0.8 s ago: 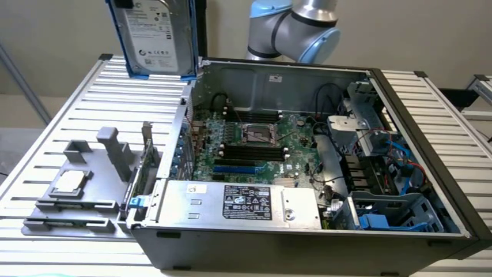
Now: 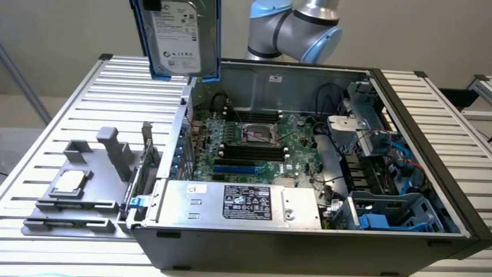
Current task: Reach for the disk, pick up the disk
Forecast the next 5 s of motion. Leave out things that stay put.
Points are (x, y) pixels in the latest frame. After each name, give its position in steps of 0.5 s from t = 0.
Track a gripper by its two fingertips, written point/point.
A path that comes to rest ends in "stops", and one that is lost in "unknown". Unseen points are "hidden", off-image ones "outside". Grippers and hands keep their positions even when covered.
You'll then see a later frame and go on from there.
hard disk in blue caddy: (180, 32) (196, 33) (212, 34) (229, 35) (244, 37) (256, 40) (268, 45) (282, 50) (298, 57) (314, 64) (331, 69)
gripper: (170, 3)/(168, 12) (188, 5)/(187, 14) (205, 8)/(205, 16) (222, 10)/(222, 18) (239, 13)/(240, 21) (251, 18)/(253, 26) (264, 23)/(266, 33) (277, 30)/(280, 39) (293, 36)/(296, 46) (310, 42)/(315, 52) (327, 47)/(333, 58)

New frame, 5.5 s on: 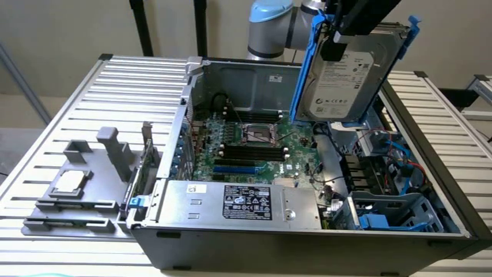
hard disk in blue caddy: (347, 75) (363, 81) (378, 87) (393, 94) (408, 101) (424, 108) (436, 114) (445, 121) (451, 128) (451, 132) (450, 133)
gripper: (345, 53)/(352, 64) (361, 59)/(369, 71) (377, 66)/(386, 79) (393, 73)/(402, 86) (409, 80)/(419, 93) (426, 86)/(438, 101) (443, 93)/(456, 108) (453, 100)/(467, 117) (458, 108)/(473, 125) stops

